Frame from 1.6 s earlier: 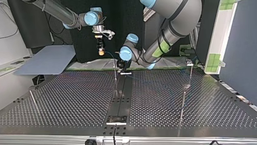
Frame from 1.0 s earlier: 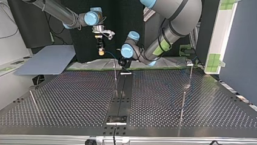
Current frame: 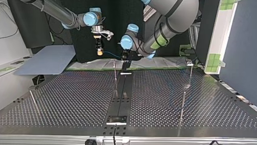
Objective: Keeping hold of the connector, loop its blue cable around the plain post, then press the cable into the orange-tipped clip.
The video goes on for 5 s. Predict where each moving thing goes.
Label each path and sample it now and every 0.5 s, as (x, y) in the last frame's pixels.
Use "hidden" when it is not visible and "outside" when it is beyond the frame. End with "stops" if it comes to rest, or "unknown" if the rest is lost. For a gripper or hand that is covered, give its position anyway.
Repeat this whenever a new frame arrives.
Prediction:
blue cable with connector: (155, 79) (155, 80) (154, 81) (153, 82) (152, 83) (151, 83) (151, 83) (151, 83) (150, 81) (149, 79) (149, 79)
robot's left gripper: (123, 62) (123, 64) (121, 68) (121, 72) (124, 77) (126, 77) (126, 77) (127, 73) (119, 70) (123, 61) (118, 52)
robot's right gripper: (101, 53) (101, 54) (99, 60) (94, 64) (89, 68) (85, 71) (85, 70) (86, 70) (87, 69) stops

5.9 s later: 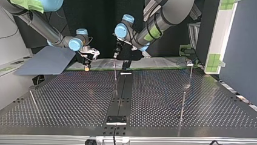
robot's left gripper: (116, 55) (116, 55) (121, 55) (121, 55) (118, 52) (124, 53) (128, 49) (133, 43) (140, 36) (142, 30) (141, 31)
robot's right gripper: (88, 68) (88, 68) (89, 68) (89, 68) (89, 68) (90, 68) (90, 67) (90, 67) (85, 70) (79, 73) (77, 75)

